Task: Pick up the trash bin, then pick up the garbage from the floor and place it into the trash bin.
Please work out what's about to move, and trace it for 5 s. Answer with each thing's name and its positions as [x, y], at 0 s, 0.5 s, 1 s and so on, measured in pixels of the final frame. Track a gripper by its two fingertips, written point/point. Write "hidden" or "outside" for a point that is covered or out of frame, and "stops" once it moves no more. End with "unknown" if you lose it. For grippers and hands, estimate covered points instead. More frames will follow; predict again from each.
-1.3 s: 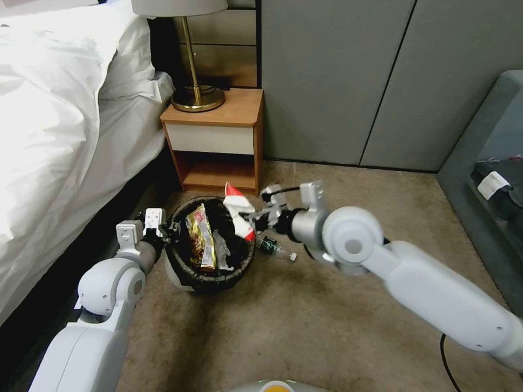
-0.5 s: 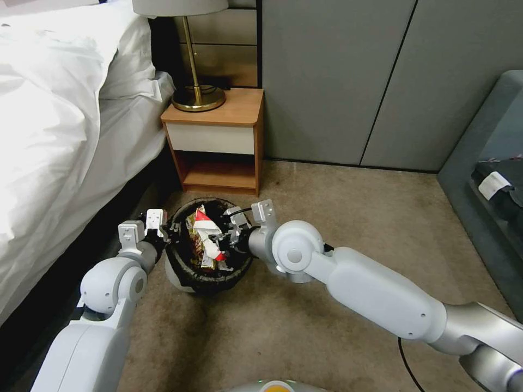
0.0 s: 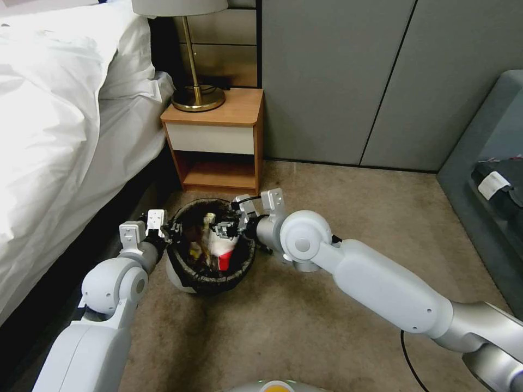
trash bin with black liner: [211, 247] [211, 243] [212, 238] [213, 236] [213, 238] [215, 239] [215, 239] [215, 238] [214, 238] [212, 239] [209, 241]
red and white paper carton: [223, 247] [227, 244] [231, 240] [234, 238] [235, 240] [237, 241] [237, 241] [237, 240] [236, 241] [234, 242] [232, 243]
clear plastic bottle with green label: [275, 247] [275, 247] [275, 247] [275, 247] [275, 248] [275, 249] [275, 255] [275, 265] [275, 269] stops
robot's left gripper: [178, 217]/[180, 217] [178, 216]/[179, 216] [173, 204]/[175, 204] [176, 206]/[178, 206] [176, 208]/[178, 208] [179, 209]/[181, 209] [179, 209]/[181, 209] [178, 208]/[180, 208] [178, 208]/[180, 208] [176, 210]/[179, 210] [172, 212]/[174, 211]
robot's right gripper: [228, 221]/[211, 225] [241, 217]/[210, 226] [364, 113]/[326, 113] [484, 168]/[430, 162] [457, 194]/[410, 187] [450, 194]/[405, 186] [449, 191]/[405, 184] [448, 191]/[404, 184] [448, 193]/[403, 187] [389, 173]/[354, 179] [305, 204]/[282, 216]

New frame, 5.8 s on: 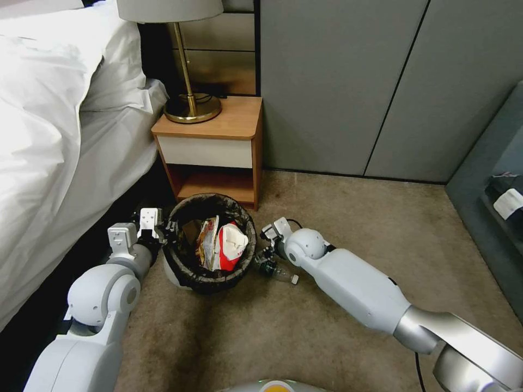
clear plastic bottle with green label: [275, 269] [275, 269] [276, 269] [278, 267] [273, 266] [270, 245] [304, 188] [280, 120] [207, 142] [190, 181] [192, 192]
robot's left gripper: [174, 214]/[176, 214] [175, 216]/[177, 216] [177, 217]/[179, 217] [177, 217]/[179, 217] [177, 217]/[179, 217] [176, 217]/[178, 217] [178, 209]/[180, 209] [183, 210]/[185, 210] [180, 210]/[182, 210] stops
robot's right gripper: [276, 241]/[253, 255] [284, 254]/[262, 269] [289, 262]/[268, 277] [292, 261]/[274, 275] [281, 267]/[274, 273] [279, 262]/[275, 266] [315, 188]/[309, 190] [289, 128]/[282, 129] [209, 162]/[202, 163] [202, 195]/[195, 196] [206, 205]/[194, 208]

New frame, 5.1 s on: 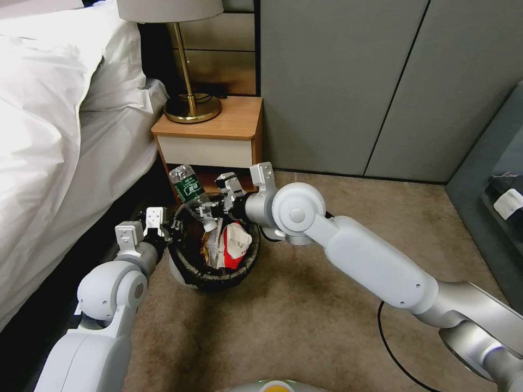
clear plastic bottle with green label: [192, 194] [198, 216] [205, 238] [210, 257] [208, 262] [209, 266] [210, 264] stops
robot's right gripper: [209, 204]/[193, 209] [221, 201]/[189, 210] [234, 173]/[201, 180] [388, 80]/[346, 83] [502, 171]/[443, 166] [487, 185]/[433, 178] [476, 187]/[424, 180] [466, 191]/[416, 185] [460, 193]/[411, 187] stops

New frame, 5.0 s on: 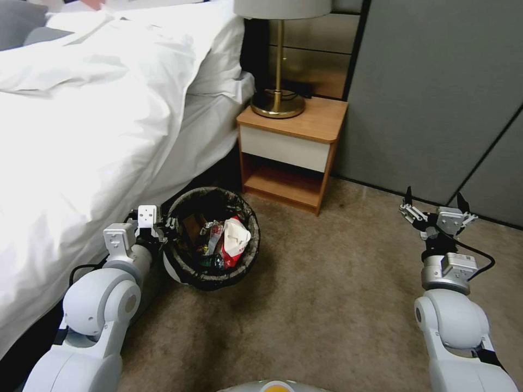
trash bin with black liner: [212, 238] [214, 238] [219, 233] [224, 231] [224, 231] [223, 231] [222, 231] [221, 234] [220, 235] [219, 240] [219, 242]
red and white paper carton: [235, 241] [238, 239] [246, 232] [250, 230] [250, 231] [250, 231] [249, 230] [246, 235] [244, 237] [242, 242] [242, 244]
clear plastic bottle with green label: [209, 261] [212, 261] [222, 255] [229, 254] [229, 255] [228, 255] [226, 254] [223, 256] [221, 258] [217, 263] [216, 265]
yellow and silver snack wrapper: [211, 240] [213, 238] [215, 233] [217, 231] [217, 232] [217, 232] [217, 231] [217, 234] [217, 237] [215, 241] [215, 243]
robot's right gripper: [459, 194]/[410, 188] [457, 196]/[409, 190] [451, 197]/[403, 192] [449, 198]/[402, 193] [450, 200]/[404, 194] stops

